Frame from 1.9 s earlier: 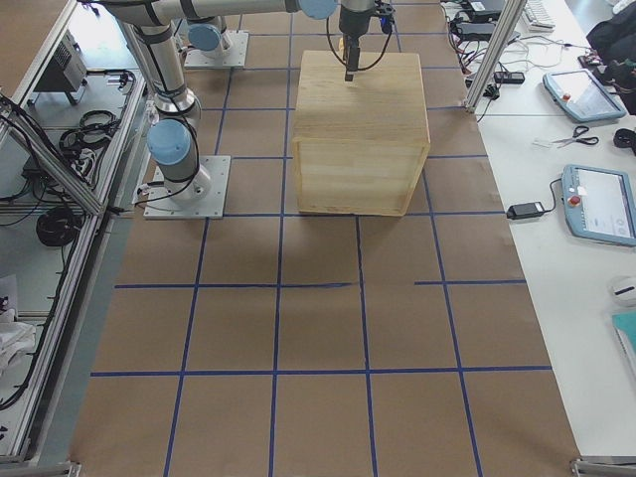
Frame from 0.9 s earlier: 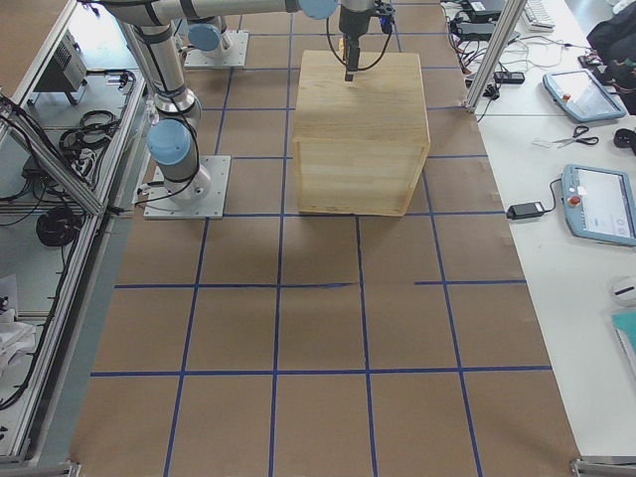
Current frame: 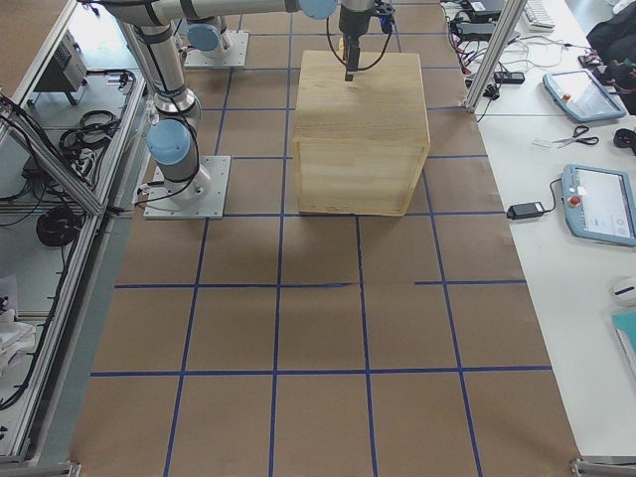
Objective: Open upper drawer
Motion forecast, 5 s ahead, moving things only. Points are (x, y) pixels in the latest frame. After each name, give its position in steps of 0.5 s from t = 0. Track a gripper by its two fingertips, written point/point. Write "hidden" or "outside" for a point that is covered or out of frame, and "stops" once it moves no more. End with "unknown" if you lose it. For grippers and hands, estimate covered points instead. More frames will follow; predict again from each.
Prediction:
robot's left gripper: outside outside/(352, 1) (352, 11)/(358, 22) (357, 30)/(362, 39) (358, 44)/(363, 53) (357, 54)/(360, 63) (356, 60)/(358, 69) (355, 62)/(357, 71) (354, 65)/(356, 75) stops

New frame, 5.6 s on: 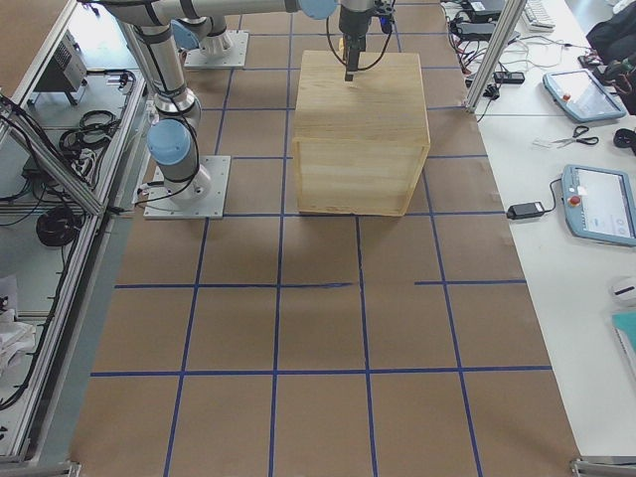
wooden upper drawer: hidden hidden hidden (361, 85) (361, 83) (361, 78) (361, 73) (361, 69) (361, 66) (361, 62) (361, 60)
robot's left gripper: (359, 60)/(360, 72) (360, 58)/(361, 70) (361, 55)/(361, 67) (364, 52)/(364, 64) (366, 49)/(366, 61) (369, 45)/(369, 58) (371, 41)/(371, 54) (372, 37)/(371, 50) (374, 34)/(373, 47) (375, 29)/(374, 41) (375, 26)/(374, 39)

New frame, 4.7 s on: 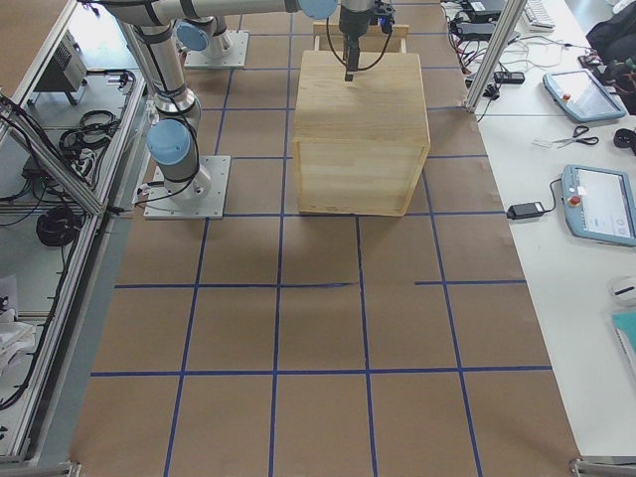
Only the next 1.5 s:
robot's left gripper: (375, 27)/(374, 40) (376, 24)/(374, 37) (371, 17)/(370, 30) outside/(364, 2)

